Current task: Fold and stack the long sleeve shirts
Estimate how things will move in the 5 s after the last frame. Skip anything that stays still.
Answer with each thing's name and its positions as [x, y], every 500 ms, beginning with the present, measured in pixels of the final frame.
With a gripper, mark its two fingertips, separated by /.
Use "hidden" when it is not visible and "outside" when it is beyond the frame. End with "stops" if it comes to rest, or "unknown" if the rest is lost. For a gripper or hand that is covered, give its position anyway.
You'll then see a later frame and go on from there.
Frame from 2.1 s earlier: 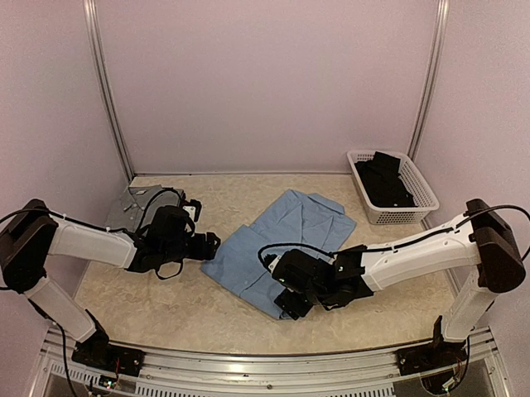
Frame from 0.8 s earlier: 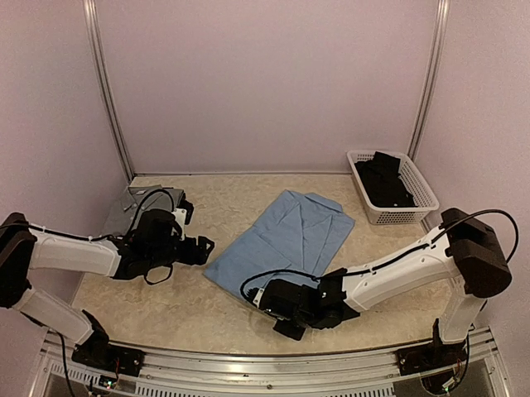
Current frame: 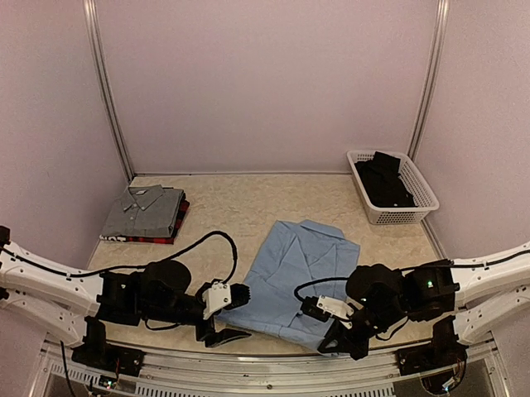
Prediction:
light blue shirt: [297, 284] [302, 289] [303, 290] [294, 293] [272, 300] [270, 288] [273, 278] [275, 273] stops
robot's left gripper: [245, 300]/[250, 334] [244, 311]/[245, 341] [249, 318]/[249, 323] [242, 322]/[242, 322] [234, 312]/[234, 312] [244, 266]/[244, 266] [253, 251]/[253, 251] [253, 238]/[260, 239] [241, 214]/[252, 217] [232, 210]/[244, 213] [250, 241]/[260, 244]
robot's right gripper: [320, 351]/[320, 351] [328, 353]/[328, 353] [328, 351]/[328, 351] [316, 337]/[316, 337] [311, 314]/[311, 314] [314, 272]/[314, 272] [312, 256]/[313, 257] [312, 246]/[321, 247] [321, 249]/[331, 249] [312, 247]/[323, 243] [304, 264]/[314, 261]

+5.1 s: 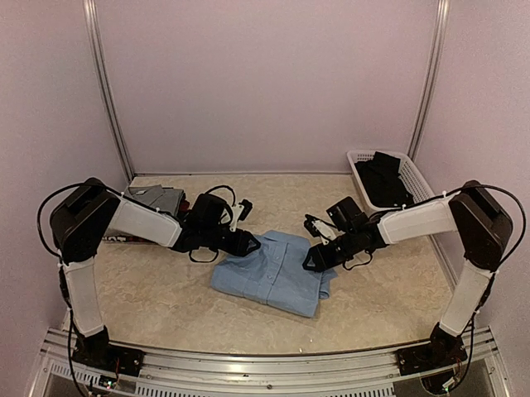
light blue shirt: [276, 272] [276, 272] [277, 272] [279, 273] [281, 274] [281, 274] [281, 274] [283, 276] [285, 281] [310, 255] [347, 229]
robot's left gripper: [249, 242]/[259, 246] [236, 236]/[247, 240] [234, 221]/[247, 226] [257, 269]/[268, 278] [260, 284]/[271, 293] [260, 284]/[271, 293] [260, 284]/[271, 293] [259, 284]/[271, 292] [259, 285]/[270, 294] [248, 264]/[263, 274] [221, 238]/[242, 246]
robot's right gripper: [304, 267]/[314, 263] [308, 266]/[319, 261] [305, 255]/[324, 247] [293, 241]/[311, 234] [286, 242]/[300, 235] [284, 239]/[297, 231] [284, 243]/[291, 238] [287, 250]/[292, 248] [285, 263]/[287, 263] [312, 244]/[313, 244] [367, 197]/[368, 197]

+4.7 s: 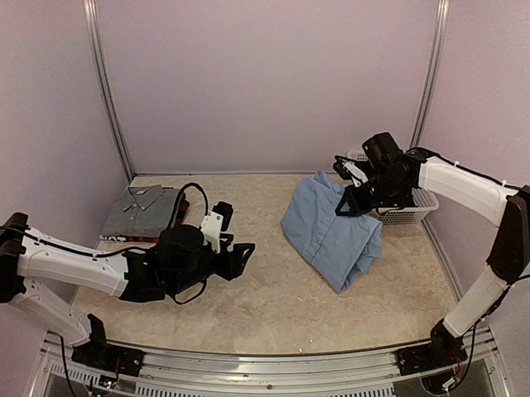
light blue shirt: [331, 230] [361, 227] [327, 256] [312, 265] [309, 265] [309, 265] [304, 265] [278, 261] [270, 260] stops
folded grey shirt: [144, 212] [144, 212] [144, 212] [144, 212] [144, 212] [144, 212] [144, 212] [144, 212] [144, 212] [149, 212] [185, 211]
folded red and black plaid shirt: [147, 219] [147, 219] hidden [147, 219] [147, 219] [147, 219] [147, 219] [147, 219] [147, 219] [152, 219] [188, 220]
robot's left gripper: [234, 238]/[254, 247] [210, 237]/[231, 242] [196, 235]/[217, 237] [183, 231]/[205, 232] [184, 232]/[206, 233] [186, 240]/[216, 238] [175, 234]/[203, 226] [163, 212]/[192, 206] [159, 220]/[186, 225] [169, 225]/[174, 227] [203, 227]/[204, 227]
robot's right gripper: [338, 212]/[339, 212] [359, 208]/[359, 208] [294, 257]/[301, 250] [263, 290]/[286, 270] [255, 278]/[282, 260] [330, 264]/[357, 258] [327, 283]/[350, 282] [275, 307]/[296, 299] [279, 301]/[301, 293] [282, 301]/[303, 293] [298, 264]/[321, 258]

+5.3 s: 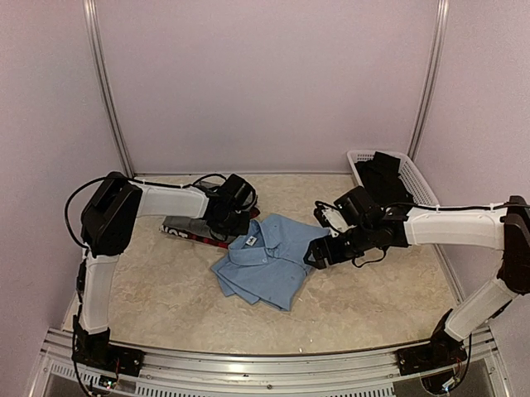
light blue shirt: [270, 260] [277, 261] [277, 263] [278, 264] [270, 274] [267, 277] [267, 278] [267, 279] [260, 259] [242, 209] [223, 192]
robot's left gripper: [237, 229]/[239, 230] [242, 226]/[257, 225] [221, 232]/[246, 229] [212, 274]/[237, 266] [214, 282]/[237, 271] [203, 280]/[228, 270] [209, 282]/[228, 275] [226, 285]/[231, 283] [227, 254]/[227, 254] [206, 197]/[207, 197] [187, 182]/[187, 181]
robot's right gripper: [306, 260]/[329, 254] [304, 228]/[329, 220] [301, 236]/[322, 231] [306, 242]/[320, 240] [305, 279]/[324, 275] [307, 265]/[328, 263] [300, 265]/[315, 265] [298, 276]/[303, 276] [293, 267]/[293, 267] [278, 208]/[278, 208] [254, 193]/[254, 193]

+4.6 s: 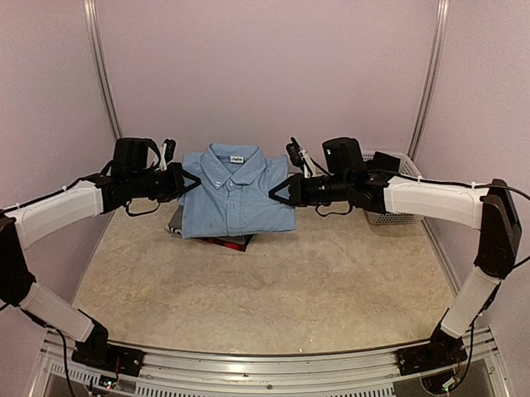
light blue shirt: [236, 194] [220, 192] [221, 197] [215, 193] [213, 194] [213, 200] stops
robot's left gripper: [198, 182]/[198, 182] [187, 182]/[188, 181] [194, 184]/[195, 184] [191, 182]/[192, 181] [186, 169]/[186, 168] [186, 187]/[188, 185] [165, 178]/[179, 170] [182, 186]/[196, 180] [180, 220]/[195, 214] [166, 206]/[184, 200] [133, 171]/[160, 159]
robot's right gripper: [271, 195]/[271, 195] [249, 195]/[249, 195] [245, 206]/[245, 206] [241, 205]/[241, 205] [237, 200]/[237, 200] [239, 215]/[242, 216] [248, 221]/[259, 224] [255, 208]/[268, 209] [281, 205]/[296, 205] [309, 203]/[328, 202] [342, 181]/[372, 178]

